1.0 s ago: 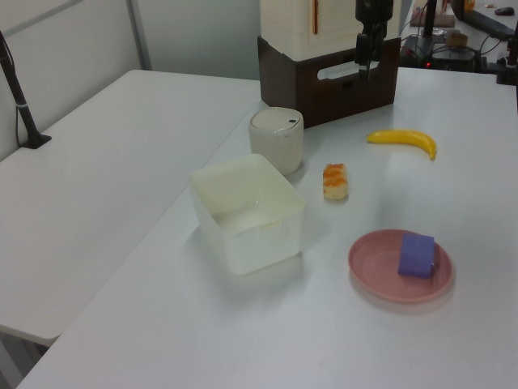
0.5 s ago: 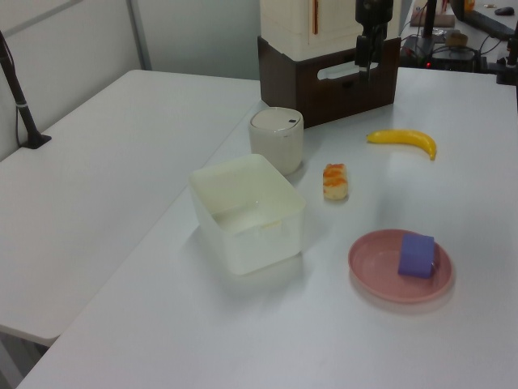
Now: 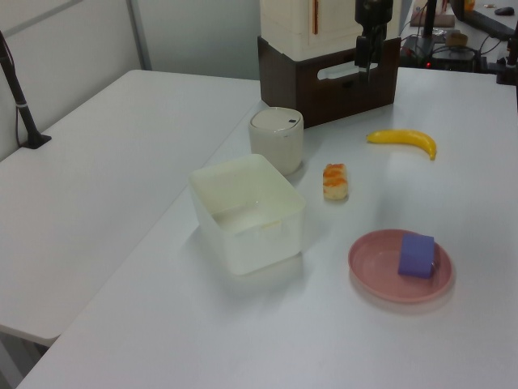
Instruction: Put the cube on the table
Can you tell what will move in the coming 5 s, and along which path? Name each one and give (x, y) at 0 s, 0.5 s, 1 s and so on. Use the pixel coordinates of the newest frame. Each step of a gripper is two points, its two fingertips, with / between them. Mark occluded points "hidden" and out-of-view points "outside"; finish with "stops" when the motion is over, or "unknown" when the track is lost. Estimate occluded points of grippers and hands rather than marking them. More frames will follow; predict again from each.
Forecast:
purple cube: (416, 256) (416, 256) (416, 256) (416, 256) (416, 256) (415, 257) (401, 217) (392, 174) (385, 166) (376, 172) (376, 172)
gripper: (375, 64)/(363, 81) (364, 87)/(356, 106) (399, 138)/(400, 163) (416, 199)/(421, 225) (418, 226)/(423, 253) (415, 247)/(417, 265) (406, 216)/(406, 232) (392, 153)/(393, 164) (382, 148)/(382, 164) (374, 96)/(371, 113) (385, 62)/(376, 79)

